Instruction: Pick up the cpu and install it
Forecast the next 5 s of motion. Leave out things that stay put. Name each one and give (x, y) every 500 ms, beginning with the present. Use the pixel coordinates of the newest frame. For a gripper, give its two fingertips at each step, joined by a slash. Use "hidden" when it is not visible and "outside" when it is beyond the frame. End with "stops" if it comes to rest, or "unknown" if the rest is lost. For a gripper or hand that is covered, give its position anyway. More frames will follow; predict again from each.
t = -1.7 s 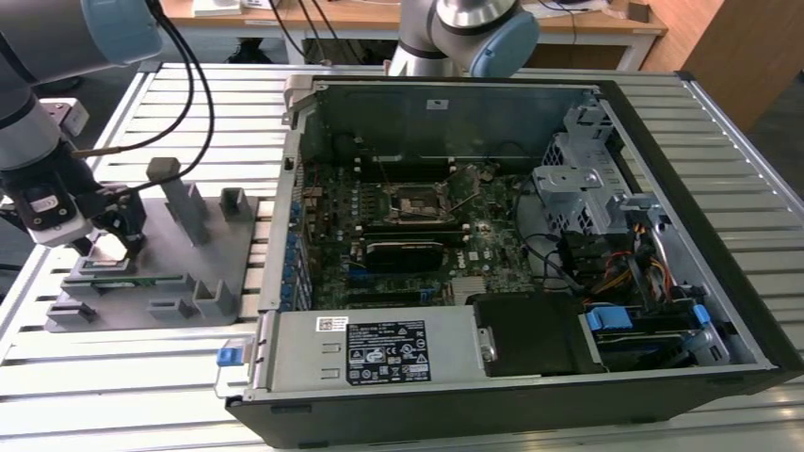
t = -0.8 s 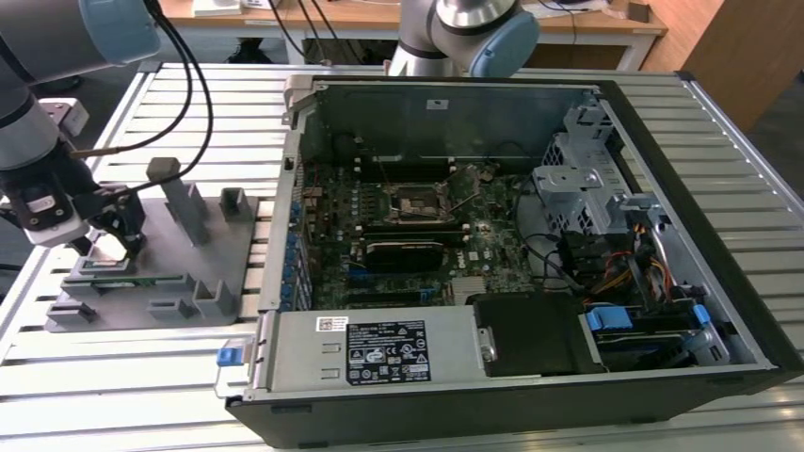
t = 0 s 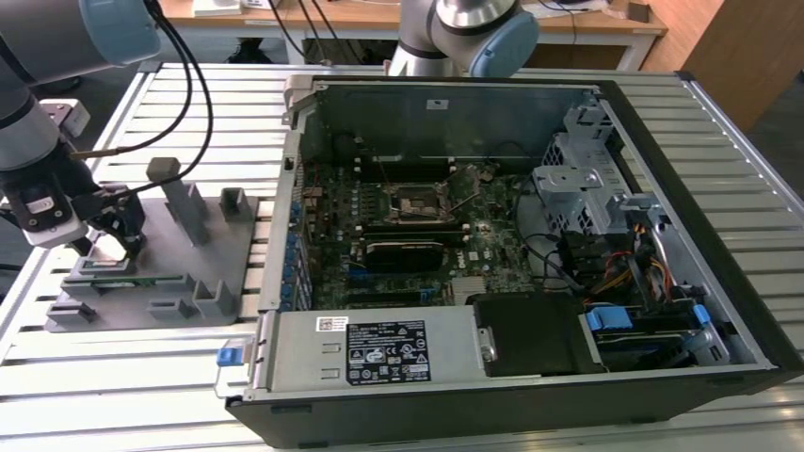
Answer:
silver square CPU: (111, 251) (111, 251) (111, 251) (111, 251) (111, 251) (109, 249) (106, 246) (103, 244) (101, 241) (98, 239) (95, 236)

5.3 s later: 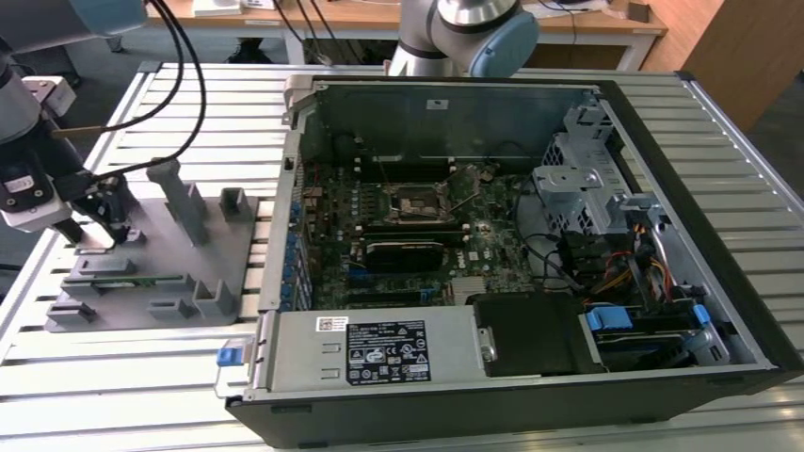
silver square CPU: (93, 235) (89, 231) (86, 227) (82, 223) (79, 219) (76, 216) (73, 212) (70, 210) (68, 207) stops
gripper: (122, 247)/(85, 248) (119, 243)/(82, 245) (115, 238)/(77, 240) (112, 234)/(73, 236) (109, 230)/(70, 232) (106, 227)/(67, 228) (103, 223)/(64, 224) (101, 220)/(61, 221) (99, 218)/(59, 219) (97, 215)/(57, 217) (95, 213)/(54, 214)

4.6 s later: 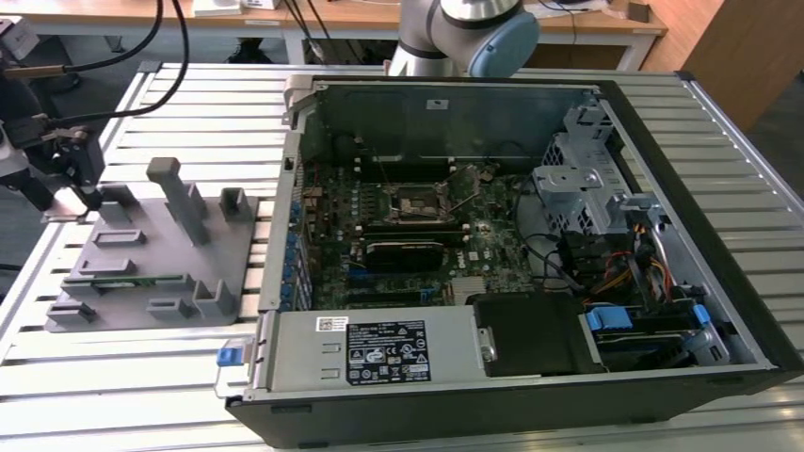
silver square CPU: (65, 205) (64, 203) (62, 201) (61, 200) (60, 198) (58, 196) (55, 193) (53, 192) (51, 190) stops
gripper: (97, 215)/(56, 216) (95, 212)/(54, 214) (94, 210)/(52, 212) (93, 209)/(51, 210) (91, 208)/(50, 209) (90, 206)/(48, 207) (89, 204)/(47, 205) (87, 202)/(45, 204) (86, 200)/(44, 202) stops

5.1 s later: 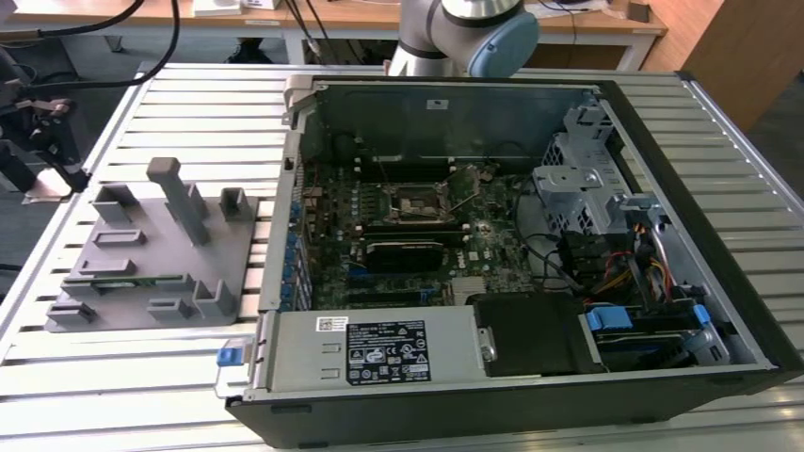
silver square CPU: (48, 186) (46, 184) (44, 182) (41, 180) (40, 178) (38, 176) (36, 174) (33, 171) (29, 167) (25, 162) (21, 157)
gripper: (83, 196)/(40, 198) (81, 194)/(38, 196) (80, 192)/(36, 194) (78, 190)/(34, 192) (77, 189)/(33, 190) (75, 187)/(31, 188) (73, 185)/(29, 186) (71, 182)/(26, 183) (68, 178)/(23, 180) (65, 174)/(19, 175) (61, 169)/(15, 171)

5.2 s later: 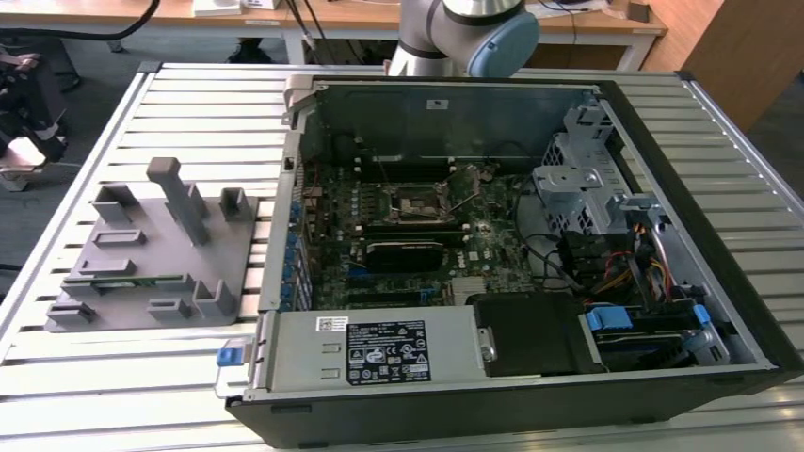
silver square CPU: (19, 154) (13, 146) (5, 137) (2, 127) (0, 117) (0, 115) (3, 114) (8, 114) (25, 114) (41, 114) (57, 114)
gripper: (59, 167)/(13, 168) (53, 158)/(5, 159) (46, 149)/outside (39, 140)/outside (33, 132)/outside (30, 128)/outside (38, 128)/outside (52, 127)/(1, 129) (67, 127)/(17, 128) (83, 127)/(33, 128) (100, 127)/(50, 128)

